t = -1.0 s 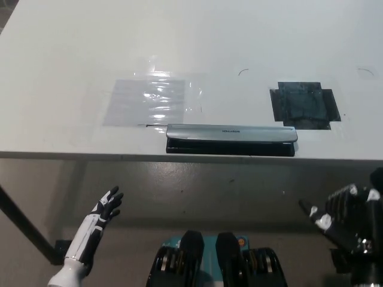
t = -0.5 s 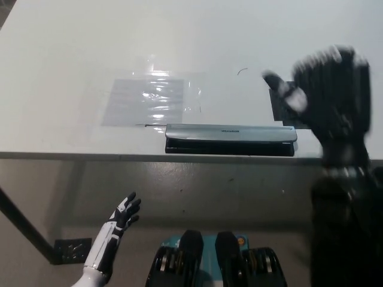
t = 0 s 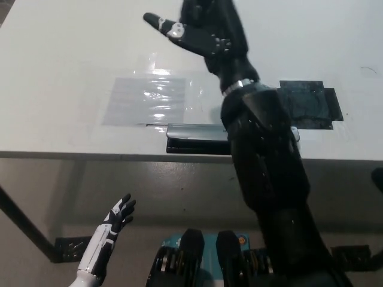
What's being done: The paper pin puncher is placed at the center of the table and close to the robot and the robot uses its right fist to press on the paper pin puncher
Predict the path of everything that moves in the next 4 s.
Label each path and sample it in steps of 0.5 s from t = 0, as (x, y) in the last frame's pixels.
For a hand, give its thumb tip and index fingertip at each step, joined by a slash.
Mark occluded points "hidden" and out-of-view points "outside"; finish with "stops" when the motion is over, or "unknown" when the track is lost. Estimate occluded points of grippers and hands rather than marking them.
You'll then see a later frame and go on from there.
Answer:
left robot hand: (122, 207)/(129, 194) (120, 207)/(128, 194) (120, 203)/(127, 191) (119, 204)/(127, 192) (119, 217)/(127, 205) (119, 226)/(126, 214) (119, 228)/(126, 216) (116, 225)/(123, 213) (112, 220)/(120, 209)
right robot hand: (145, 16)/(181, 7) (165, 65)/(183, 60) (188, 102)/(205, 99) (183, 111)/(200, 109) (177, 120)/(190, 108) (205, 112)/(231, 114) (273, 119)/(301, 117) (295, 197)/(322, 198) (289, 257)/(310, 226)

